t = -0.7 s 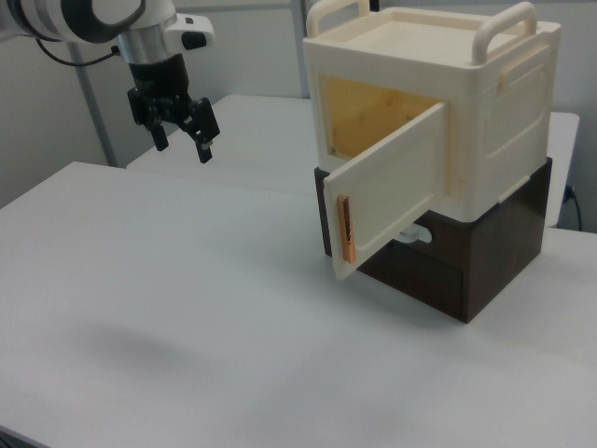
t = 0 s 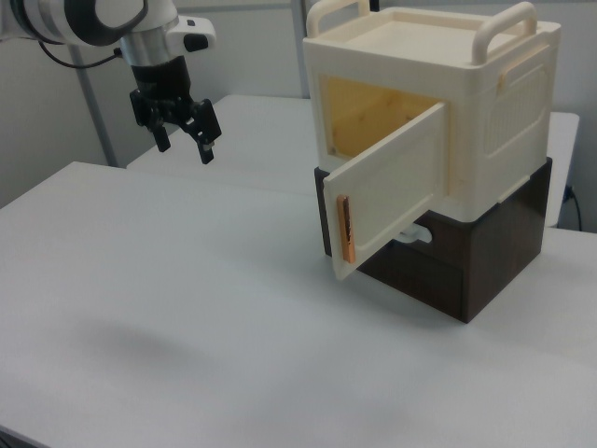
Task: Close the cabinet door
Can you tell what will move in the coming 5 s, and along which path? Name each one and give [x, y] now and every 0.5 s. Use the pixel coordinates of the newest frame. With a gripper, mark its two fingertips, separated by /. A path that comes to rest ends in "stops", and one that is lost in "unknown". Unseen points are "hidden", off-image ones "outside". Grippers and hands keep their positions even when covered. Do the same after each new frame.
cream cabinet door with orange handle: [388, 188] [388, 188] [388, 188] [388, 188] [388, 188] [388, 188] [388, 188] [383, 184] [374, 172] [375, 152] [378, 139]
gripper: [208, 161]/[168, 150] [209, 159]/[169, 148] [220, 159]/[171, 154] [238, 163]/[186, 163] [239, 189]/[236, 188] [288, 224]/[287, 224] [359, 230]/[359, 230] [379, 220]/[378, 220] [356, 195]/[355, 194] [353, 151]/[353, 151] [373, 139]/[372, 138]

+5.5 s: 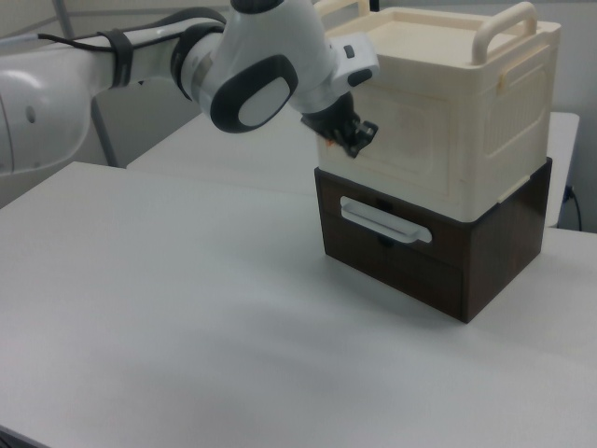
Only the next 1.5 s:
gripper: [356, 153]/[355, 153] [291, 183]/[276, 179] [232, 173]/[178, 155] [205, 165]/[156, 152]

